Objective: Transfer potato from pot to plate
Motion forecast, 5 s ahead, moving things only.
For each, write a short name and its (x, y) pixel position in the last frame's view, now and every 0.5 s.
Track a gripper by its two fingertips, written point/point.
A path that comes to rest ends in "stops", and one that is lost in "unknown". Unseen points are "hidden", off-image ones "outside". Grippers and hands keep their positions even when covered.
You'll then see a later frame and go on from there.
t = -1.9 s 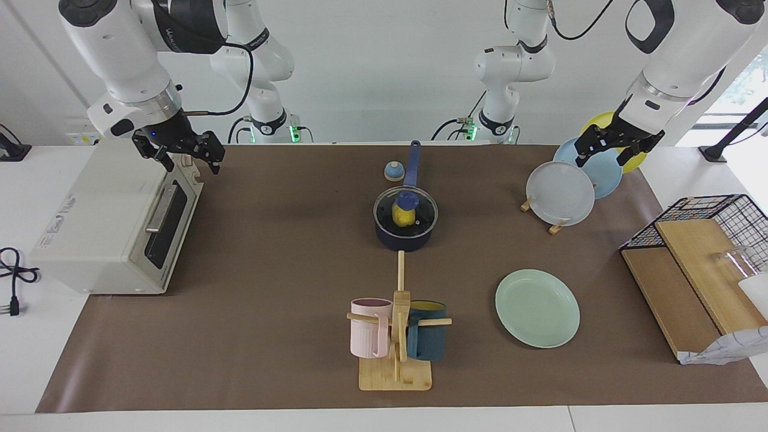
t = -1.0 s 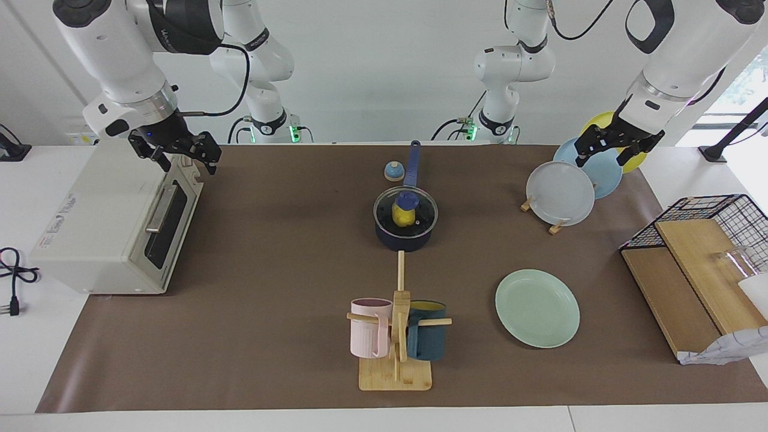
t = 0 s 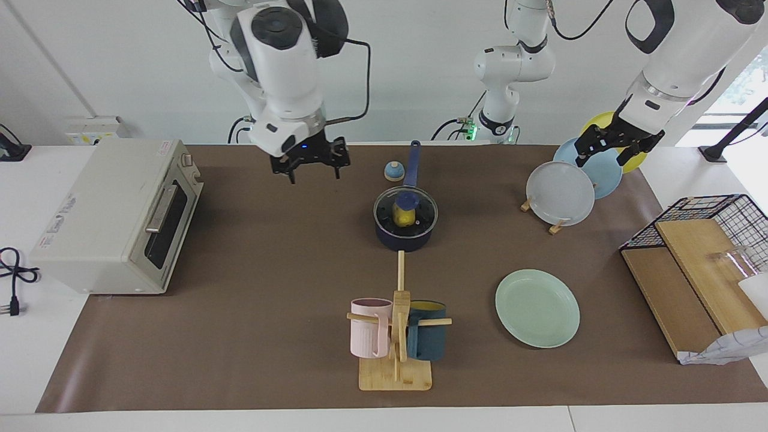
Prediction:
glass lid with blue knob: (406, 212) (406, 212) (406, 212) (406, 212) (406, 212) (406, 212) (386, 221) (317, 239) (259, 249) (252, 253) (254, 254)
robot's left gripper: (582, 164)/(620, 162) (582, 164)/(620, 162) (582, 164)/(620, 162) (582, 164)/(620, 162) (582, 164)/(620, 162) (581, 164)/(619, 162) (580, 164)/(618, 163) (542, 162)/(582, 164) (426, 173)/(461, 173) (394, 197)/(425, 196) (386, 209)/(416, 206)
robot's right gripper: (295, 180)/(335, 176) (377, 187)/(413, 183) (388, 198)/(421, 193) (391, 202)/(422, 196) (393, 207)/(420, 201) (395, 207)/(417, 203) (383, 212)/(406, 208) (316, 227)/(342, 222) (226, 251)/(251, 244) (233, 244)/(263, 236) (212, 228)/(251, 221)

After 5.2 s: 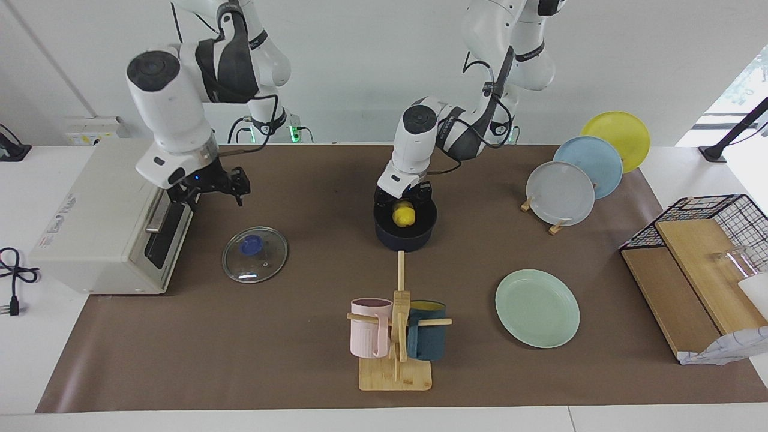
yellow potato: (403, 214) (403, 214) (401, 214) (400, 216) (412, 209) (484, 215) (542, 266) (550, 300) (544, 305) stops
robot's left gripper: (384, 211)/(414, 209) (382, 211)/(412, 209) (384, 212)/(410, 210) (388, 214)/(407, 212) (396, 213)/(415, 210) (466, 200)/(487, 195) (550, 269)/(572, 266) (540, 299)/(562, 297) (535, 299)/(559, 297) (560, 264)/(597, 259) (592, 155)/(632, 150)
robot's right gripper: (195, 206)/(237, 201) (169, 174)/(213, 173) (176, 163)/(219, 163) (174, 166)/(217, 166) (167, 168)/(210, 169) (162, 168)/(204, 170) stops

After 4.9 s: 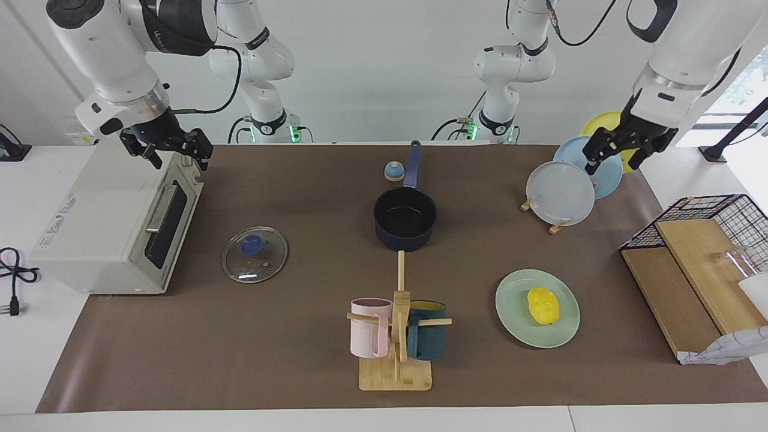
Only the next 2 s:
robot's left gripper: (593, 174)/(632, 168) (572, 145)/(609, 140) (585, 143)/(624, 138) (582, 151)/(621, 146) (575, 146)/(614, 141)

